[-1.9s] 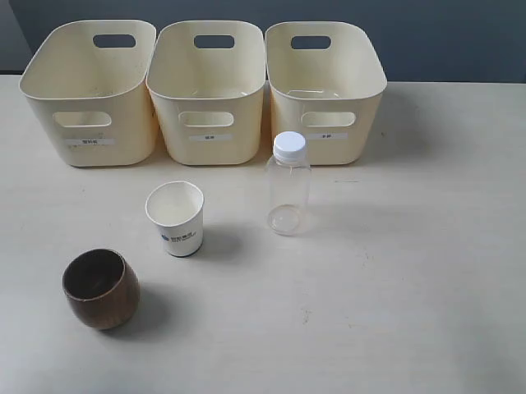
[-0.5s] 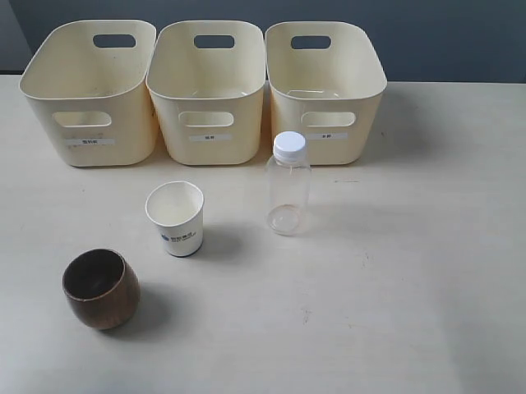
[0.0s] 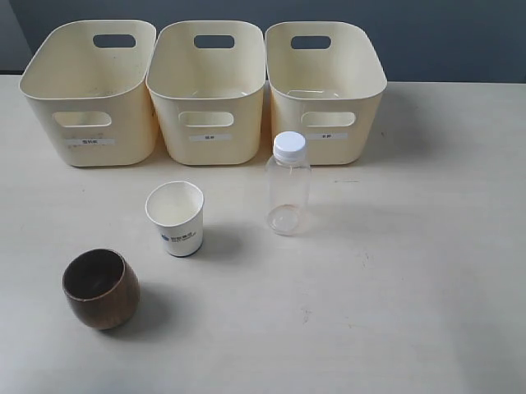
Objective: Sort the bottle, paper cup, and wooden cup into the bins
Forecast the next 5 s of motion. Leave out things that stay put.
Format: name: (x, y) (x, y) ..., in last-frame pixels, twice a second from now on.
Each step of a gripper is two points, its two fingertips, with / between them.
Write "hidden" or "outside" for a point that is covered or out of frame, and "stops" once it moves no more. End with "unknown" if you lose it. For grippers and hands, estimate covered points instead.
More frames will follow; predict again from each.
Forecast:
robot's right gripper: outside outside outside outside outside (362, 13)/(366, 10) (264, 98)/(303, 87) (269, 137)/(306, 121) (267, 144)/(304, 128) (263, 153)/(299, 137) (279, 156)/(304, 143)

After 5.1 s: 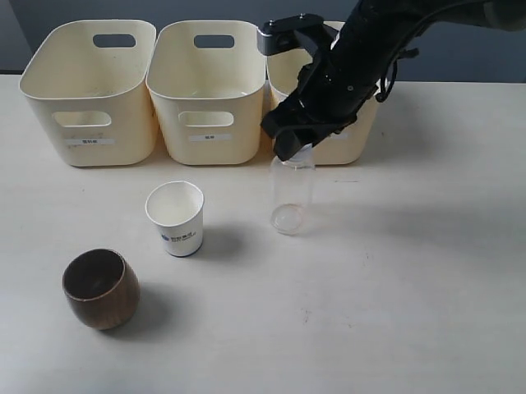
clear plastic bottle with white cap: (293, 184) (257, 44) (164, 31) (107, 12) (109, 64) (111, 73) (112, 81) (107, 90) (107, 99) (93, 100) (93, 100)
robot's right gripper: (280, 155)/(305, 142) (240, 1)/outside outside outside (86, 31)/(114, 12) (93, 53)/(119, 35) (93, 55)/(120, 37) (82, 36)/(117, 12) (97, 7)/outside (103, 85)/(130, 47) (120, 194)/(143, 154)

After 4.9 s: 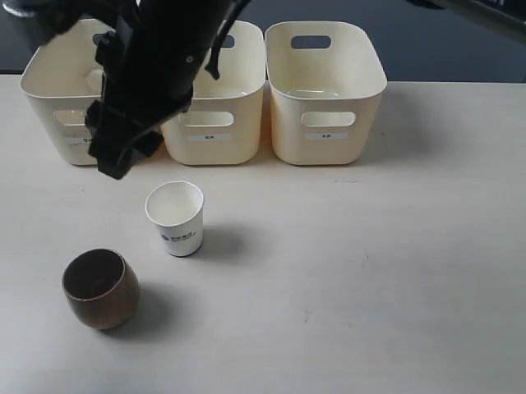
white paper cup: (176, 218) (176, 218) (176, 217) (174, 213) (173, 213) (148, 118) (187, 55) (219, 62) (215, 89) (216, 103) hidden
robot's right gripper: (107, 172)/(132, 131) (140, 235)/(160, 196) (163, 252)/(177, 214) (152, 222)/(165, 181) (161, 245)/(170, 207) (164, 185)/(164, 184) (176, 26)/(176, 25) (210, 71)/(210, 70) (213, 99)/(224, 82) (122, 37)/(135, 16) (9, 153)/(27, 104)

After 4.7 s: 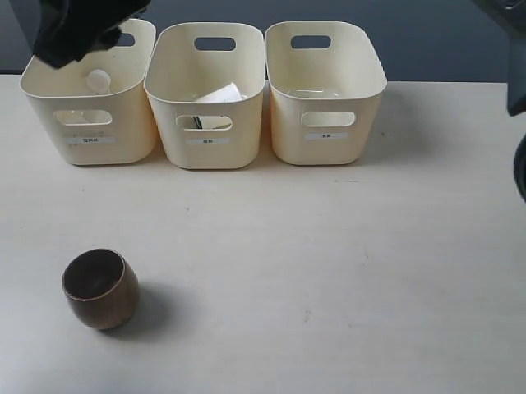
white paper cup: (217, 104) hidden hidden hidden (202, 91) stops
brown wooden cup: (101, 289) (101, 289) (101, 289) (101, 289) (101, 289) (174, 204) (265, 97) (318, 55) (312, 99) (304, 103) (297, 86)
robot's right gripper: (39, 66)/(58, 29) (11, 217)/(30, 167) (33, 297)/(51, 245) (54, 321)/(71, 272) (70, 340)/(88, 293) (85, 295)/(88, 289) (237, 57)/(240, 52) (305, 75)/(309, 72) (296, 103)/(300, 100) (292, 114)/(305, 106) (292, 78)/(306, 70)

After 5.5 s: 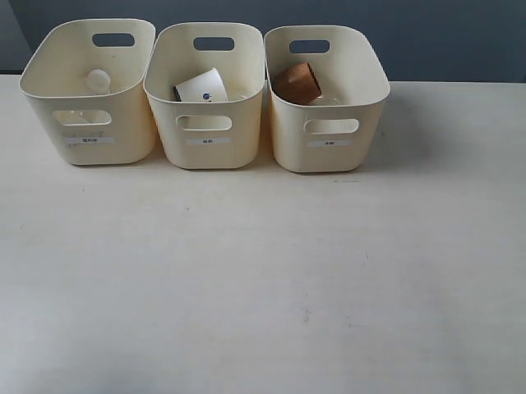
robot's right gripper: outside (411, 15)/(411, 15) (443, 146)/(443, 146) (458, 149)/(458, 149) (521, 70)/(521, 70) outside outside outside stops

